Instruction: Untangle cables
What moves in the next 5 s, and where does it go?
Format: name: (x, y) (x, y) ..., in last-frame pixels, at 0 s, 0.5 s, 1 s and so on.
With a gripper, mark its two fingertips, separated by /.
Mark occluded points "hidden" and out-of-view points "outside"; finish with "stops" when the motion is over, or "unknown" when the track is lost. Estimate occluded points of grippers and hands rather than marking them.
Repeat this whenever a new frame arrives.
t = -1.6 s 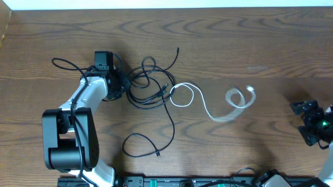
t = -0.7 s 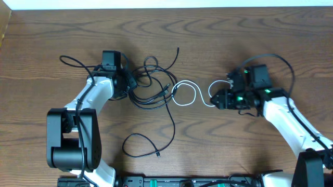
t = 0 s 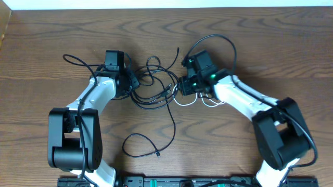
white cable: (200, 95) (200, 95) (200, 94) (201, 94) (201, 93) (201, 92) (202, 91) (202, 91) (202, 91) (199, 86) (200, 80)
robot's right gripper: (178, 86)/(187, 84) (169, 85)/(179, 85) (166, 89)/(174, 89) (171, 89)/(180, 89) (179, 85)/(187, 86) (173, 81)/(181, 82) (177, 77)/(183, 79) (179, 76)/(183, 78) (178, 78)/(178, 78) (175, 68)/(175, 68) (208, 72)/(208, 72)

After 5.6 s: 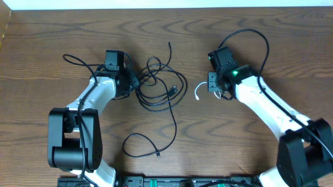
white cable: (214, 88) (214, 90) (234, 87) (259, 90) (285, 93) (310, 96) (310, 95) (311, 91) (312, 85) stops
robot's right gripper: (211, 82)/(227, 82) (210, 90)/(229, 88) (232, 87)/(233, 87) (280, 85)/(281, 85) (310, 95)/(316, 101) (317, 75)/outside (315, 100)/(322, 106) (311, 99)/(311, 99) (304, 81)/(309, 87) (324, 70)/outside (329, 67)/outside

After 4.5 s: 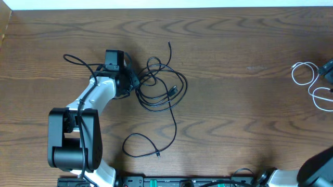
robot's left gripper: (131, 85)/(137, 81) (131, 85)/(137, 82) (135, 83)/(136, 82) (131, 84)/(141, 80) (137, 82)/(138, 82) (136, 83)/(137, 83) (136, 82)/(137, 82) (136, 82)/(137, 82) (136, 82)/(137, 82) (132, 84)/(141, 80) (145, 79)/(160, 74)
robot's right gripper: (326, 68)/outside (329, 67)/outside (329, 67)/outside (330, 68)/outside (330, 68)/outside (330, 66)/outside (322, 70)/outside (284, 98)/(300, 117) (258, 95)/(275, 110) (220, 85)/(241, 90) (203, 95)/(217, 96)

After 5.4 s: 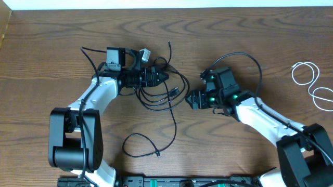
black cable bundle: (162, 96) (161, 96) (161, 96) (162, 96) (164, 97) (165, 97) (164, 97) (165, 97) (166, 96) (174, 96) (176, 96)
robot's left gripper: (155, 77)/(167, 76) (153, 78)/(154, 78) (161, 78)/(162, 78) (143, 81)/(147, 79) (130, 84)/(139, 81) (126, 85)/(136, 81) (126, 85)/(136, 81) (122, 87)/(140, 79) (122, 87)/(141, 79) (134, 83)/(152, 78) (154, 86)/(158, 86)
robot's right gripper: (186, 98)/(201, 97) (178, 91)/(188, 92) (188, 91)/(189, 91) (188, 94)/(188, 94) (213, 92)/(213, 92) (235, 88)/(243, 92) (194, 89)/(206, 91) (200, 91)/(209, 93) (215, 91)/(215, 91) (230, 89)/(230, 89) (229, 89)/(229, 89)

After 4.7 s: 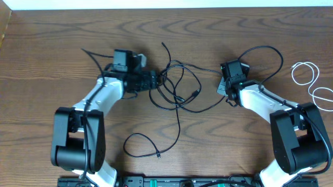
black cable bundle: (176, 96) (176, 96) (175, 96) (177, 96) (178, 96) (178, 96) (177, 96) (177, 96) (177, 96) (171, 96) (167, 94)
robot's left gripper: (145, 84)/(161, 81) (135, 85)/(139, 84) (118, 87)/(134, 79) (143, 82)/(154, 79) (137, 80)/(157, 74) (149, 79)/(160, 74) (148, 80)/(160, 76) (148, 79)/(158, 76) (151, 80)/(155, 78) (141, 81)/(142, 81) (118, 88)/(118, 88)
robot's right gripper: (229, 89)/(229, 89) (229, 89)/(229, 89) (229, 89)/(229, 89) (229, 88)/(229, 88) (229, 88)/(229, 88) (229, 87)/(229, 87) (223, 86)/(223, 86) (222, 86)/(222, 86) (222, 86)/(222, 86) (221, 86)/(221, 86) (226, 89)/(226, 89)

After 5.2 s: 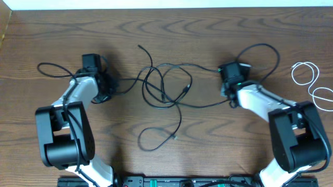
black cable bundle: (166, 93) (176, 90) (180, 90) (181, 89) (181, 88) (182, 87) stops
robot's left gripper: (110, 91)/(110, 91) (100, 96)/(101, 95) (104, 93)/(111, 84) (116, 85)/(127, 74) (111, 81)/(130, 73) (129, 77)/(139, 75) (143, 86)/(153, 85) (150, 94)/(164, 92) (154, 95)/(169, 95) (156, 95)/(162, 94) (157, 93)/(158, 93)
robot's right gripper: (238, 90)/(238, 90) (264, 96)/(264, 96) (243, 85)/(247, 87) (220, 93)/(239, 102) (196, 99)/(207, 111) (198, 98)/(206, 111) (200, 104)/(205, 115) (200, 104)/(203, 110) (203, 108)/(203, 108) (210, 104)/(210, 104) (220, 95)/(220, 95)

